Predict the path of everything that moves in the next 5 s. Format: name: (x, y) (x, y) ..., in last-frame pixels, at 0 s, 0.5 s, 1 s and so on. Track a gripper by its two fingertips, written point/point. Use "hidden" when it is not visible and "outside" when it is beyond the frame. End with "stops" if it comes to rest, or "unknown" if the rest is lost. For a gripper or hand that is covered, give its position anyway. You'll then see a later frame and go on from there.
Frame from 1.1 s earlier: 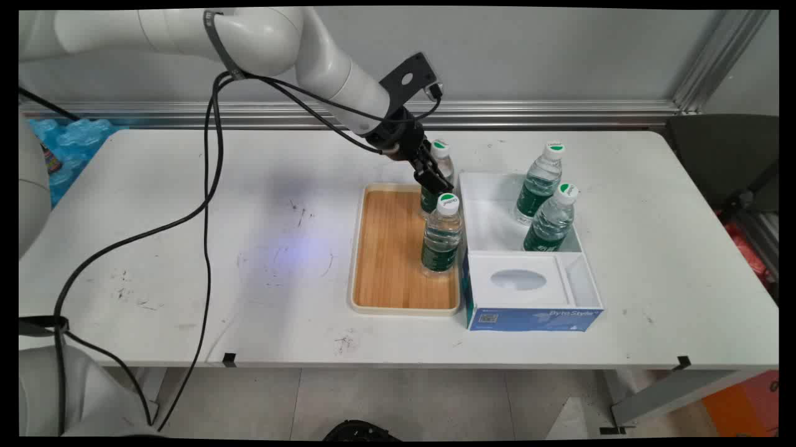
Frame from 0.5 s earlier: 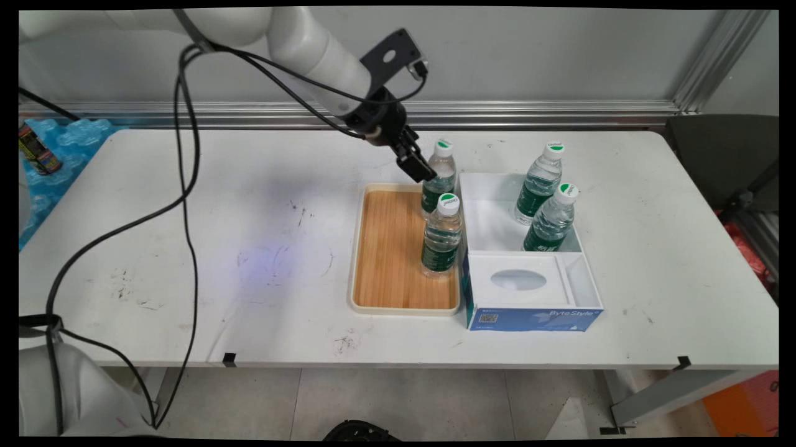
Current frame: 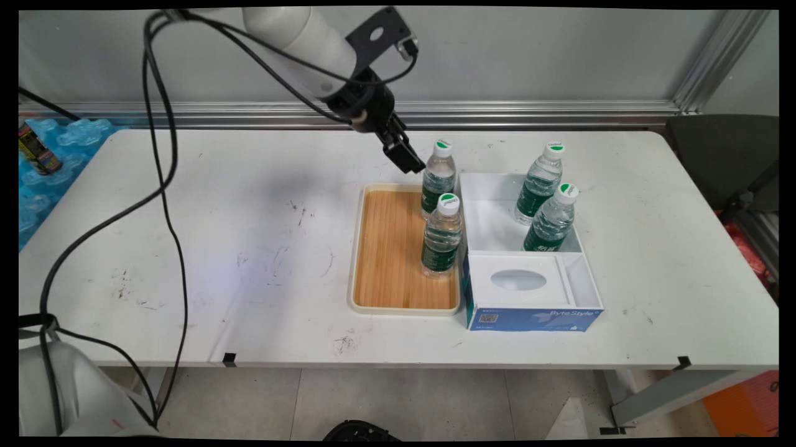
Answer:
water bottle with green label: (550, 223) (550, 223) (550, 223) (550, 223) (550, 223) (550, 223) (550, 223) (550, 223) (549, 214) (549, 202) (549, 190)
black robot gripper: (417, 170)/(417, 151) (439, 148)/(436, 132) (491, 145)/(482, 130) (529, 171)/(518, 151) (549, 202)/(539, 178) (559, 221)/(549, 193) (564, 230)/(554, 201) (567, 234)/(559, 207) (569, 223)/(560, 197) (570, 208)/(561, 182) (572, 193)/(562, 167)

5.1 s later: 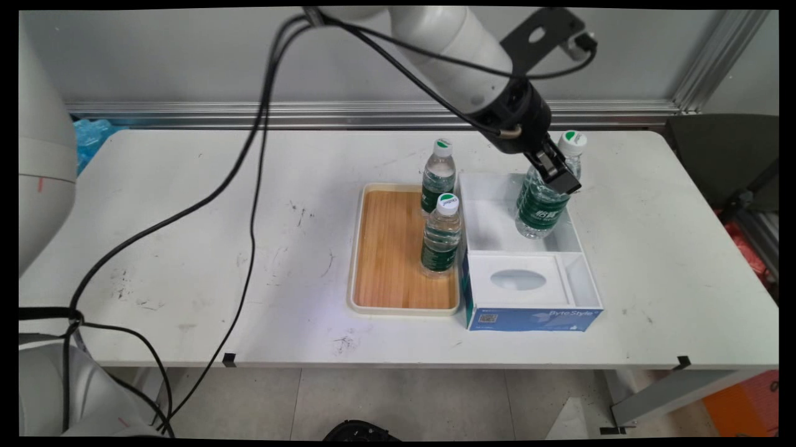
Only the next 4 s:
water bottle with green label: (549, 189) (502, 209) (455, 229) (414, 241) (384, 238) stops
black robot gripper: (572, 191)/(562, 165) (522, 214)/(515, 185) (471, 238)/(467, 205) (427, 251)/(426, 218) (396, 246)/(397, 215) (395, 240)/(396, 211) (398, 240)/(398, 212) stops

